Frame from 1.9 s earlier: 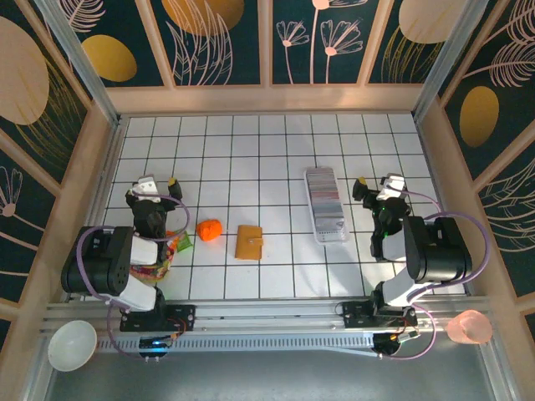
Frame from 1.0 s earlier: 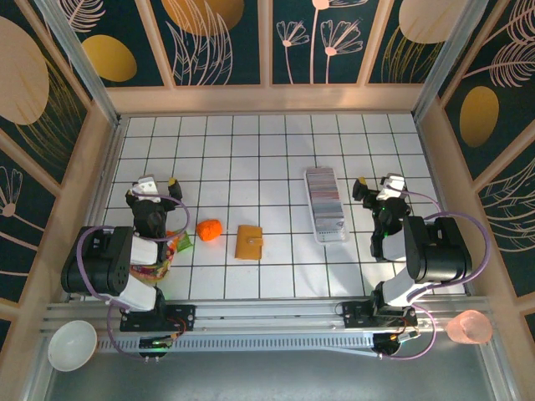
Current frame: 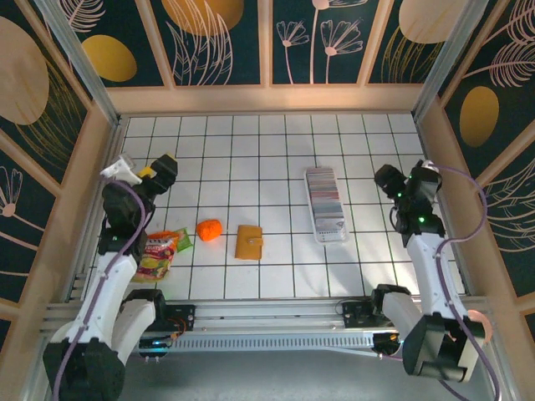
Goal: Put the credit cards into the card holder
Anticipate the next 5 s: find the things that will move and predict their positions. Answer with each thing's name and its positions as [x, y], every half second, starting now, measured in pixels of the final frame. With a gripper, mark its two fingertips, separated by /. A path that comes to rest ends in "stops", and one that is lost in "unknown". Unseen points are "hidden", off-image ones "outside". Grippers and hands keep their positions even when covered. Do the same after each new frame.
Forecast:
orange leather card holder: [249, 242] [249, 242] [249, 242] [249, 242] [250, 243] [251, 243] [253, 244] [255, 228] [252, 196] [249, 176] [251, 175]
robot's left gripper: [150, 167]/[168, 155] [215, 209]/[230, 203] [222, 240]/[234, 236] [225, 249]/[237, 245] [227, 254]/[240, 250] [234, 255]/[244, 252] [240, 253]/[248, 250] [246, 244]/[246, 244] [242, 200]/[242, 200] [238, 189]/[238, 189] [240, 188]/[240, 188]
robot's right gripper: [385, 171]/[402, 185] [295, 207]/[301, 209] [261, 229]/[261, 229] [258, 231]/[258, 231] [261, 235]/[262, 235] [262, 235]/[262, 235] [264, 237]/[264, 237] [263, 231]/[271, 233] [280, 186]/[297, 187] [265, 182]/[277, 182] [247, 180]/[260, 180]

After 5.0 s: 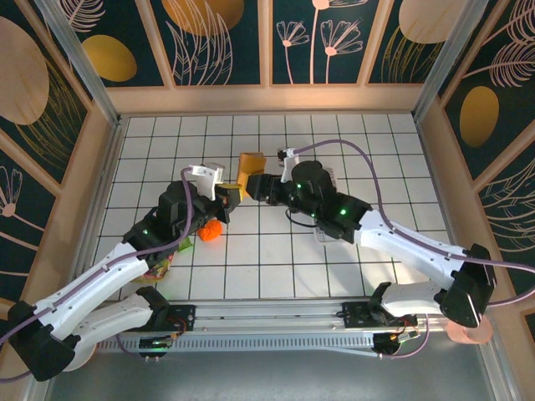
orange leather card holder: [251, 175] [249, 174] [254, 181] [259, 187] [262, 195] [262, 204] [262, 213] [262, 216] [264, 216] [267, 216] [267, 218]
robot's left gripper: [240, 188]/[240, 188] [240, 187]/[240, 187] [240, 188]/[240, 188] [242, 191]/[242, 191] [257, 215]/[257, 215] [253, 228]/[261, 226] [241, 214]/[262, 212] [239, 213]/[261, 212] [244, 211]/[249, 211] [247, 221]/[249, 221] [243, 223]/[252, 222]
robot's right gripper: [247, 181]/[260, 181] [251, 180]/[265, 181] [261, 176]/[270, 176] [270, 179]/[270, 179] [279, 210]/[279, 210] [274, 222]/[274, 222] [274, 217]/[274, 217] [272, 215]/[272, 215] [275, 214]/[275, 214] [286, 211]/[291, 212] [278, 208]/[292, 209]

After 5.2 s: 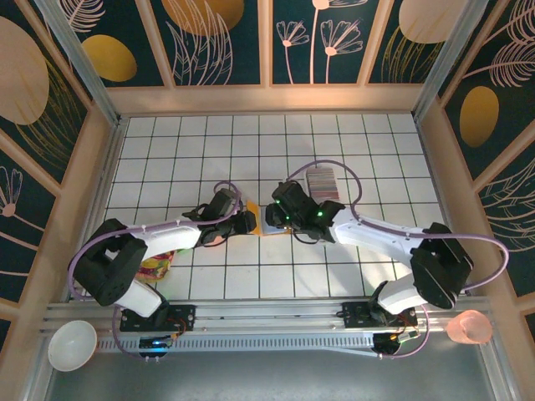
robot's left gripper: [242, 223]/[253, 221] [244, 220]/[248, 219] [240, 220]/[246, 218] [241, 220]/[241, 220] [237, 224]/[238, 224] [231, 228]/[238, 226] [228, 214]/[228, 214] [212, 205]/[214, 204] [208, 208]/[211, 206] [223, 207]/[228, 205] [241, 207]/[247, 206]
robot's right gripper: [271, 213]/[282, 213] [269, 227]/[279, 227] [271, 229]/[281, 229] [263, 224]/[274, 225] [252, 221]/[262, 224] [245, 218]/[255, 221] [243, 219]/[252, 222] [232, 213]/[241, 216] [214, 190]/[223, 192] [271, 176]/[285, 176] [300, 190]/[313, 167]

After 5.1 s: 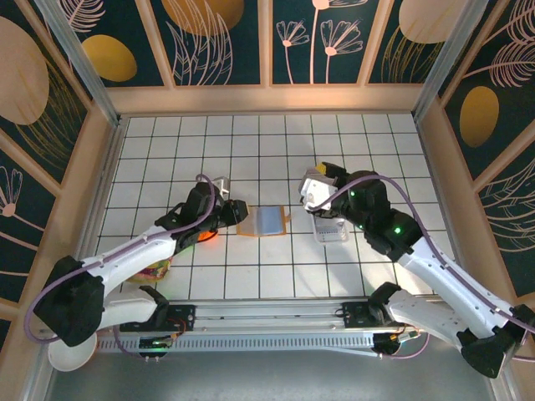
robot's left gripper: [240, 209]/[246, 207] [236, 214]/[242, 212] [228, 218]/[235, 217] [226, 221]/[233, 220] [223, 222]/[231, 221] [223, 225]/[230, 224] stops
robot's right gripper: [307, 194]/[317, 170] [328, 229]/[328, 199] [329, 227]/[325, 198] [327, 228]/[322, 199] [327, 226]/[322, 201] [328, 224]/[324, 204] [329, 223]/[326, 210] [329, 220]/[328, 211] [329, 219]/[328, 211] [330, 217]/[329, 213] [330, 215]/[330, 215]

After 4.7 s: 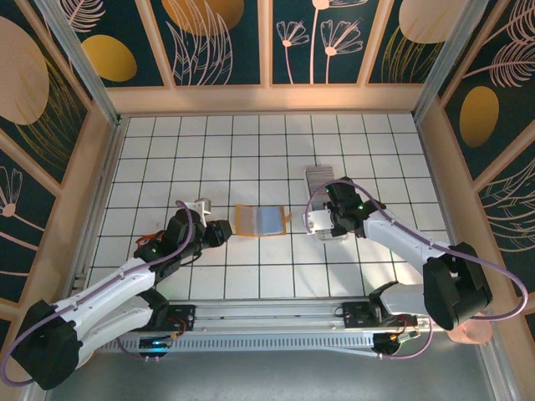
pale credit card: hidden hidden hidden [315, 187] [308, 182] [300, 190] [292, 197] [265, 216] [264, 218] stops
robot's left gripper: [224, 227]/[230, 225] [224, 227]/[230, 225] [223, 226]/[229, 225] [220, 220]/[225, 218] [224, 207]/[227, 206] [241, 213]/[241, 213] [243, 211]/[243, 211] [237, 215]/[237, 215] [234, 219]/[234, 219] stops
robot's right gripper: [330, 217]/[329, 215] [331, 214]/[331, 213] [324, 195]/[324, 195] [311, 164]/[311, 164] [314, 171]/[314, 171] [301, 182]/[301, 182] [294, 194]/[294, 194] [266, 210]/[266, 210] [263, 212]/[263, 212] [263, 216]/[263, 216] [260, 215]/[260, 215]

